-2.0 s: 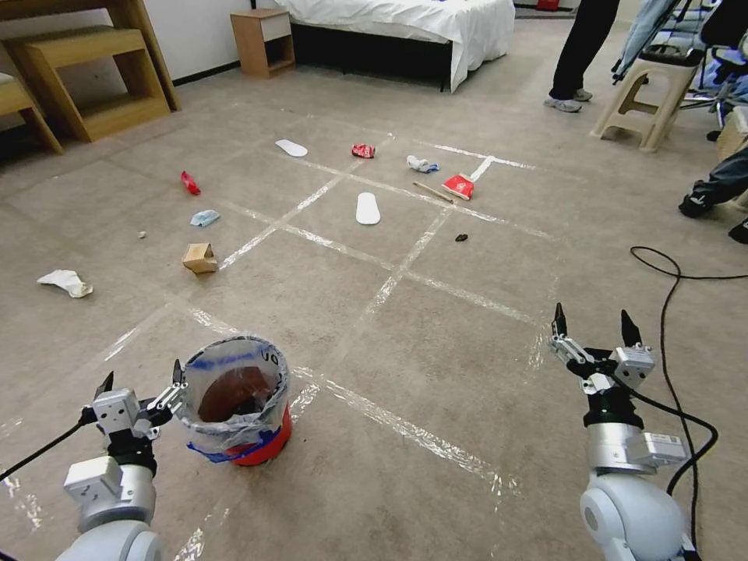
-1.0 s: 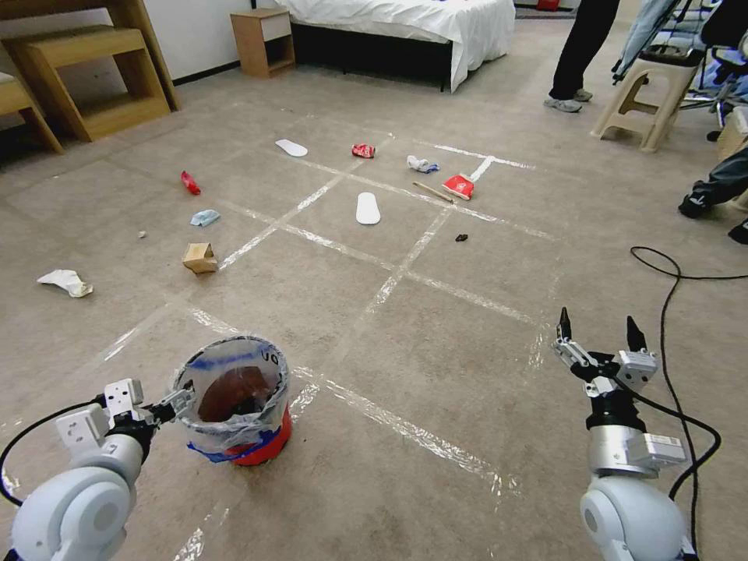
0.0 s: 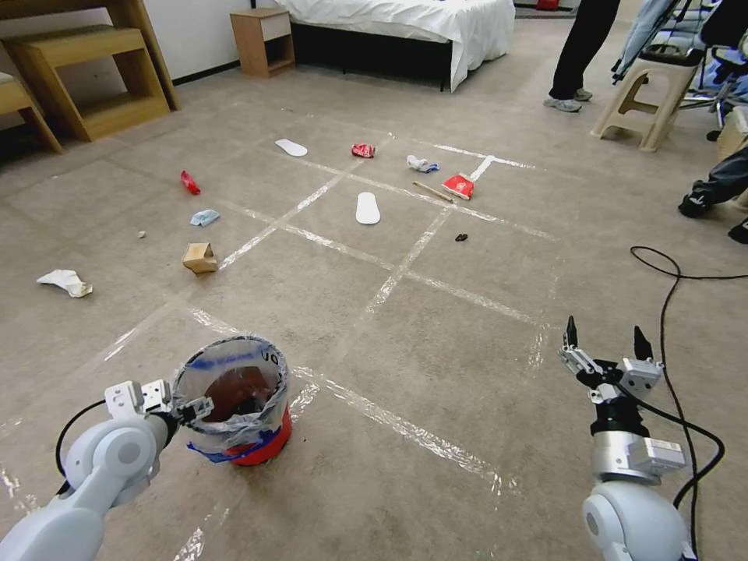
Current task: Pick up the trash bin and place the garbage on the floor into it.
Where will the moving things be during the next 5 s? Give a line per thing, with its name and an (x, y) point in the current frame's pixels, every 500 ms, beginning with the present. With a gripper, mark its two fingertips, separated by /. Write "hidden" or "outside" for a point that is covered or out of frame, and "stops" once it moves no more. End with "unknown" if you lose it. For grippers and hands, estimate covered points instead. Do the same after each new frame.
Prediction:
red trash bin with plastic liner: (234, 401) (230, 401) (228, 403) (216, 404) (198, 390) (192, 383) (188, 386) (185, 389) (181, 391) stops
robot's left gripper: (166, 419)/(213, 401) (171, 419)/(200, 407) (188, 412)/(189, 411) (169, 401)/(170, 401) (148, 394)/(149, 394) (143, 386)/(144, 386) (135, 393)/(136, 392) (134, 396)/(135, 396) (130, 397)/(131, 396) stops
robot's right gripper: (639, 330)/(573, 319) (630, 330)/(566, 319) (631, 331)/(567, 320) (630, 330)/(566, 319) (633, 328)/(569, 316) (641, 323)/(577, 311) (644, 321)/(579, 308) (635, 320)/(570, 310) (631, 319)/(566, 310) stops

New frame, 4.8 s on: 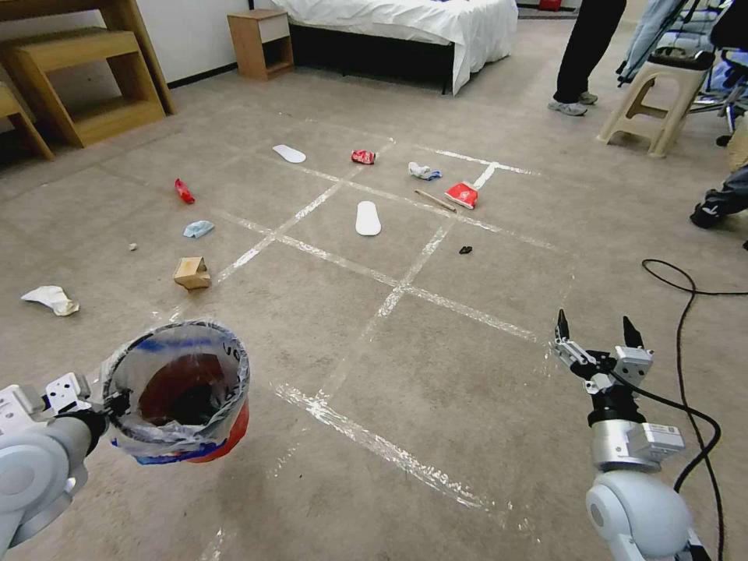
white slipper: (368, 219) (368, 225) (367, 231) (367, 238) (368, 244) (366, 251) (368, 258) (366, 264) (366, 271) (366, 279) (366, 290)
robot's right gripper: (627, 320)/(563, 312) (624, 321)/(560, 313) (620, 318)/(556, 312) (613, 317)/(550, 312) (606, 318)/(545, 314) (599, 318)/(538, 316) (593, 316)/(534, 314) (584, 317)/(526, 316) (578, 317)/(521, 317) (574, 316)/(517, 317) (569, 314)/(513, 316)

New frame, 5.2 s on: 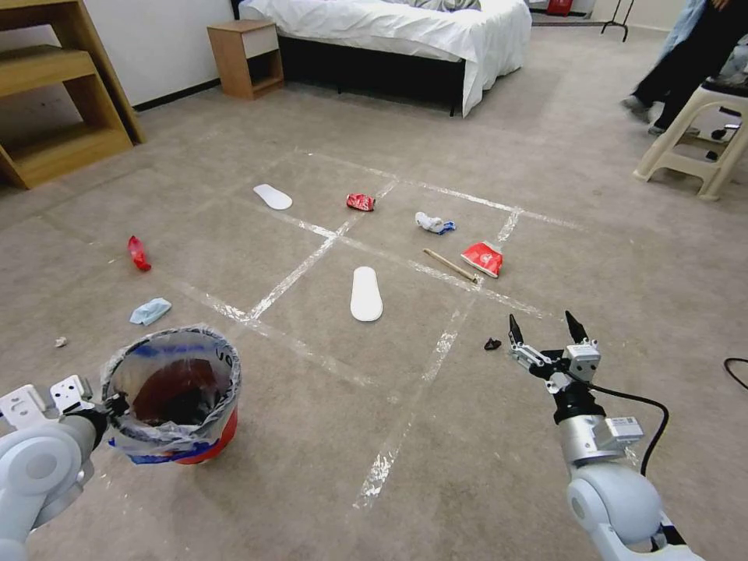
white slipper: (366, 295) (368, 305) (366, 317) (368, 328) (368, 342) (367, 356) (369, 373) (368, 383) (369, 392) (369, 400) (369, 408)
robot's right gripper: (569, 314)/(512, 317) (566, 316)/(510, 318) (560, 316)/(505, 319) (554, 318)/(500, 321) (551, 317)/(497, 322) (549, 318)/(495, 323) (545, 318)/(492, 322) stops

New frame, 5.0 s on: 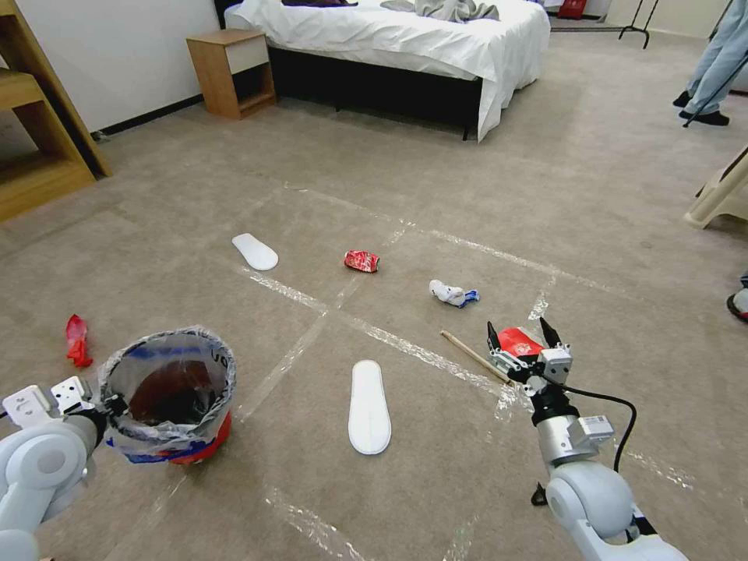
red trash bin with plastic liner: (167, 396) (169, 398) (171, 403) (170, 412) (173, 414) (174, 414) (169, 413) stops
robot's left gripper: (119, 402)/(120, 402) (121, 403)/(121, 402) (123, 408)/(124, 408) (121, 420)/(122, 420) (126, 422)/(126, 421) (127, 424)/(127, 424) (123, 422)/(123, 422) stops
robot's right gripper: (543, 320)/(490, 324) (539, 321)/(486, 325) (495, 340)/(449, 332) (408, 407)/(365, 405) (405, 429)/(364, 431) (391, 424)/(352, 427) (390, 424)/(352, 427) (394, 428)/(356, 432) (394, 426)/(358, 429) (389, 427)/(360, 431) (381, 429)/(367, 430)

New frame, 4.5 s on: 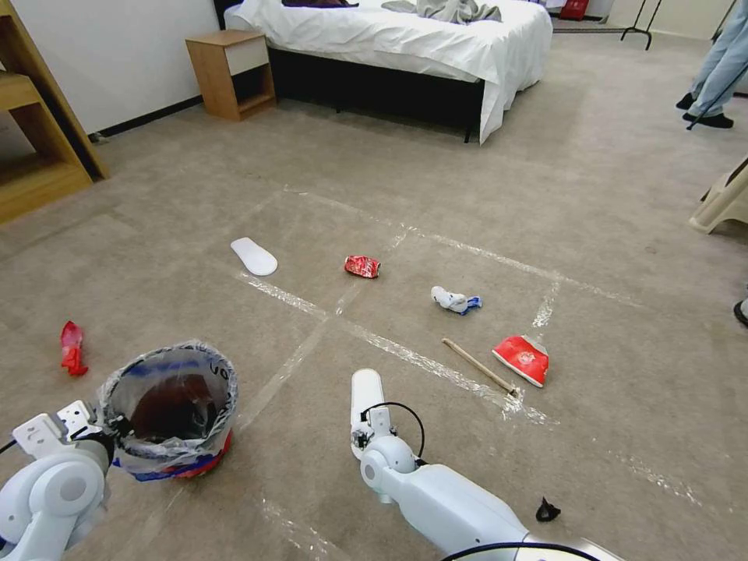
red trash bin with plastic liner: (167, 410) (168, 411) (168, 413) (167, 414) (172, 406) (178, 391) (198, 388) (210, 387) (214, 384) stops
white slipper: (369, 418) (376, 420) (382, 421) (381, 420) (377, 373) (382, 314) (328, 244) (271, 231) (223, 257) (174, 283) (178, 300)
robot's left gripper: (121, 422)/(122, 422) (121, 422)/(121, 422) (121, 423)/(121, 422) (120, 424)/(121, 424) (123, 418)/(124, 418) (129, 403)/(130, 403) (150, 398)/(150, 397) (163, 395)/(164, 394) (169, 390)/(170, 390) stops
robot's right gripper: (389, 427)/(360, 431) (381, 429)/(367, 430) (380, 431)/(379, 431) (380, 431)/(379, 431) (376, 396)/(375, 396) (383, 337)/(382, 337) (345, 261)/(344, 261) (245, 247)/(244, 248) (168, 288)/(167, 289) (185, 322)/(184, 323) (207, 332)/(206, 333)

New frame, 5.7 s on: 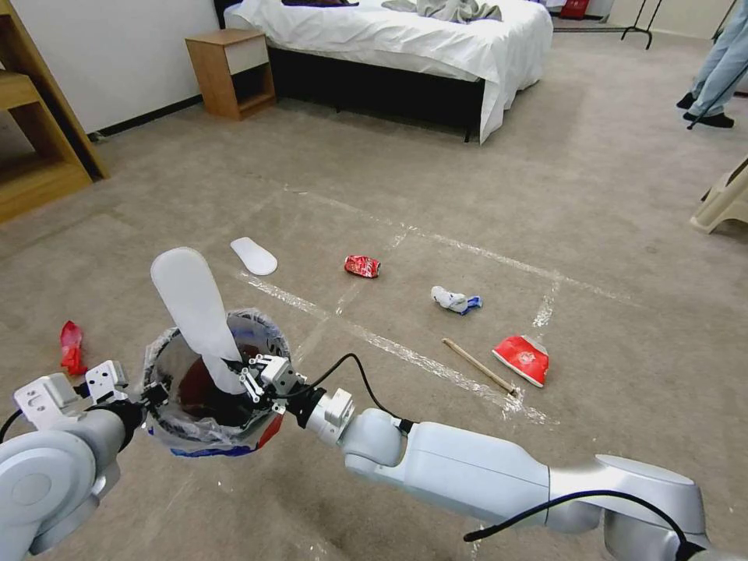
red trash bin with plastic liner: (217, 383) (217, 385) (216, 385) (215, 385) (213, 385) (208, 383) (201, 378) (195, 376) stops
white slipper: (200, 319) (189, 336) (188, 357) (210, 380) (210, 383) (207, 381) (200, 376) (193, 375) stops
robot's left gripper: (168, 385)/(168, 384) (168, 385)/(168, 384) (168, 385)/(169, 385) (167, 387)/(167, 386) (164, 388)/(164, 388) (161, 388)/(162, 387) (152, 379)/(152, 379) (145, 378)/(146, 378) stops
robot's right gripper: (223, 350)/(222, 351) (226, 357)/(211, 374) (236, 341)/(199, 384) (240, 334)/(198, 382) (219, 301)/(168, 350) (215, 230)/(149, 271) (475, 122)/(422, 113) (677, 162)/(617, 140) (628, 269)/(566, 258) (560, 313)/(511, 321) (565, 310)/(512, 314)

